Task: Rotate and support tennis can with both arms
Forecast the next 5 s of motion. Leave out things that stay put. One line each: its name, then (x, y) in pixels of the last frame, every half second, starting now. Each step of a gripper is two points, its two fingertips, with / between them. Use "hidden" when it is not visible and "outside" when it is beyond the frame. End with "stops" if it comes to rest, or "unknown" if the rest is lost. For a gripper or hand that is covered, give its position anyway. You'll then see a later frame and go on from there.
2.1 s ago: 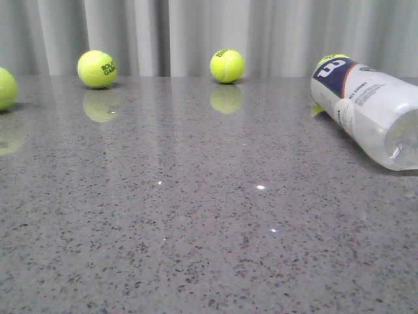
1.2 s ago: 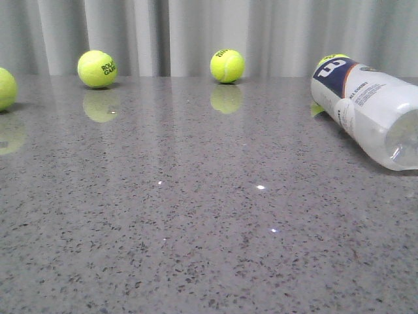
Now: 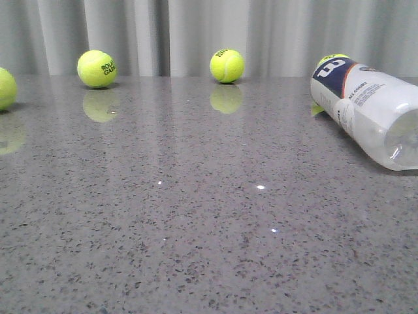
white and blue tennis ball can: (372, 111) (376, 110) (379, 109) (342, 56) (304, 3) (239, 81) (237, 103) stops
robot's right gripper: outside (412, 60)/outside (370, 129)/outside (375, 116)/(416, 123) (299, 34)/(314, 22) (251, 127)/(247, 103) (250, 147)/(245, 121) (249, 149)/(244, 120) (252, 132)/(247, 104) (254, 129)/(248, 101) (263, 92)/(263, 68)

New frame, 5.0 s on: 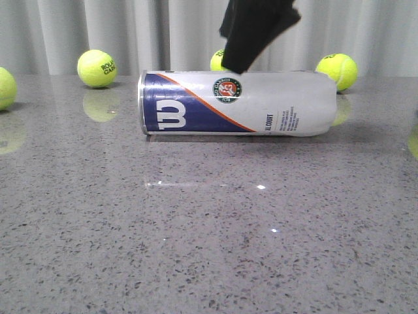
robot's left gripper: outside outside outside outside outside outside outside outside outside outside (56, 66)/(89, 34)
robot's right gripper: (263, 92)/(263, 68) outside outside outside outside outside stops

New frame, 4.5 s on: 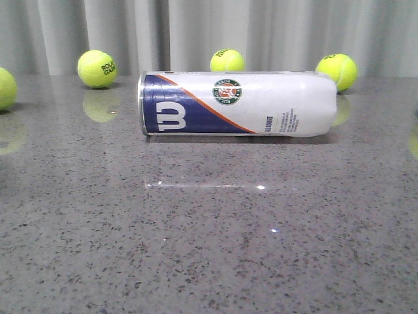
white and blue tennis ball can: (237, 103) (237, 103) (237, 103) (239, 102) (244, 94) (190, 48) (96, 40) (0, 69) (0, 82) hidden hidden
robot's left gripper: outside (56, 66)/(89, 34) (128, 95)/(147, 59) (186, 104)/(205, 68) (213, 84)/(214, 80) (176, 13)/(177, 11) outside outside outside outside outside

